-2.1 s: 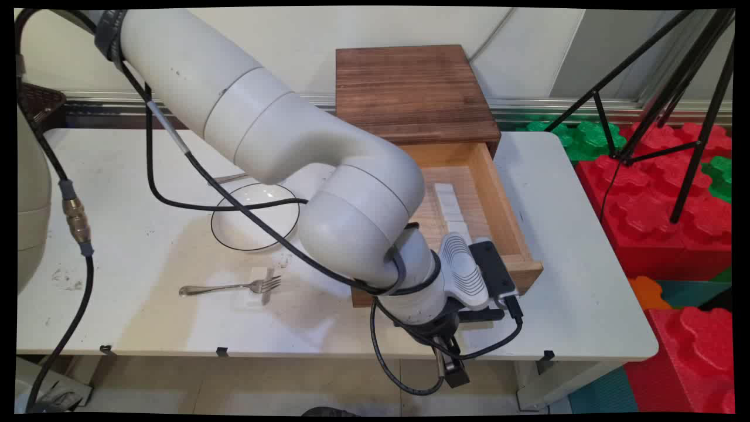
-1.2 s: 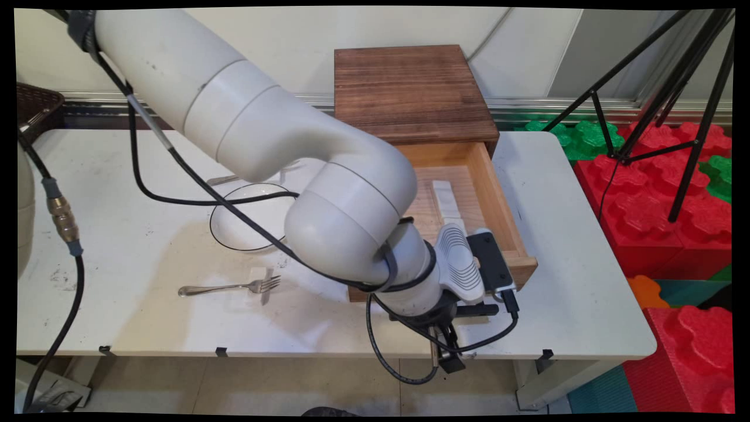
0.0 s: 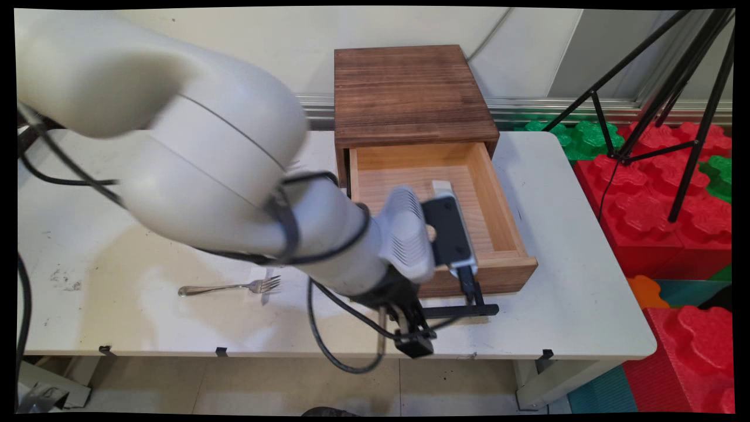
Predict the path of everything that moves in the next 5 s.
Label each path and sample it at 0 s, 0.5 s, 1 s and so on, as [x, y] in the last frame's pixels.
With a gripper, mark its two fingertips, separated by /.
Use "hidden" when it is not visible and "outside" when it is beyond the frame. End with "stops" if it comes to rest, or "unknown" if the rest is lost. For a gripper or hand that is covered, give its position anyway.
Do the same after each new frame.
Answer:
black robot gripper: [427, 327]/[414, 273] [407, 301]/[396, 236] [367, 259]/[356, 198] [316, 223]/[305, 168] [281, 191]/[271, 144] [255, 163]/[244, 122] [246, 155]/[239, 124] [242, 155]/[237, 131] [244, 165]/[240, 143] [247, 174]/[244, 153] [248, 178]/[245, 159]

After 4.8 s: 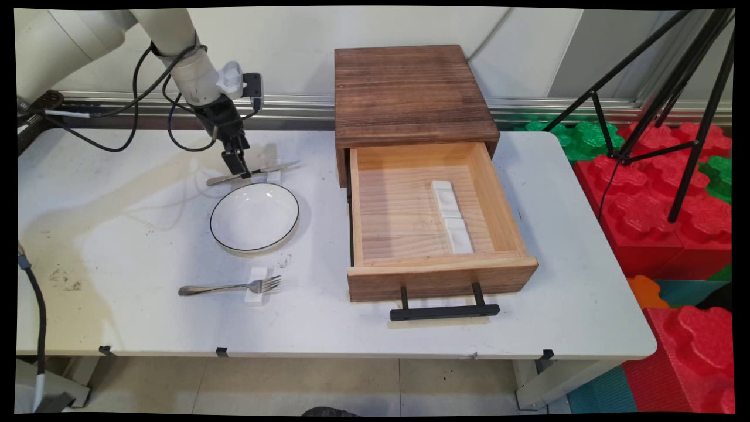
silver table knife: [253, 173] [253, 173] [253, 173] [252, 172] [248, 168] [242, 161] [231, 137] [229, 111] [244, 95] [290, 98] [351, 116]
black robot gripper: [247, 177]/[244, 157] [250, 180]/[247, 161] [252, 182]/[249, 165] [252, 181]/[249, 167] [249, 176]/[247, 165] [245, 167]/[242, 158] [234, 142]/[232, 134] [233, 117]/[230, 108] [248, 101]/[245, 93] [293, 106]/[290, 97] [351, 124]/[348, 115]

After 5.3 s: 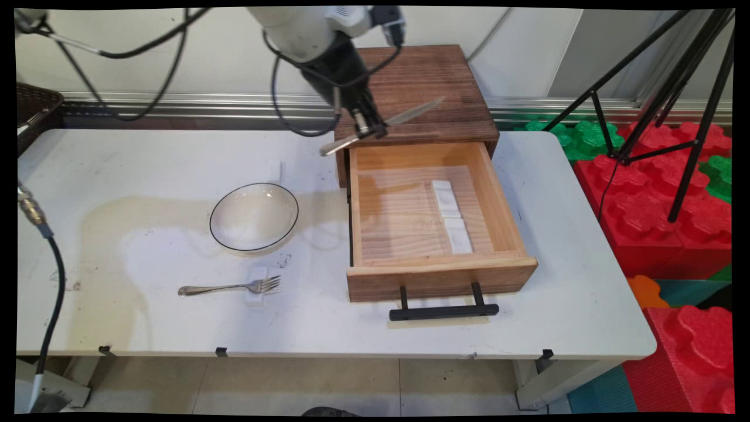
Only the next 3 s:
silver table knife: [383, 125] [421, 138] [433, 151] [436, 162] [433, 174] [428, 186] [425, 190]
black robot gripper: [382, 134]/[380, 124] [420, 146]/[417, 137] [432, 160]/[429, 150] [434, 171]/[432, 162] [431, 182]/[429, 173] [427, 193]/[424, 184] [427, 197]/[424, 189]

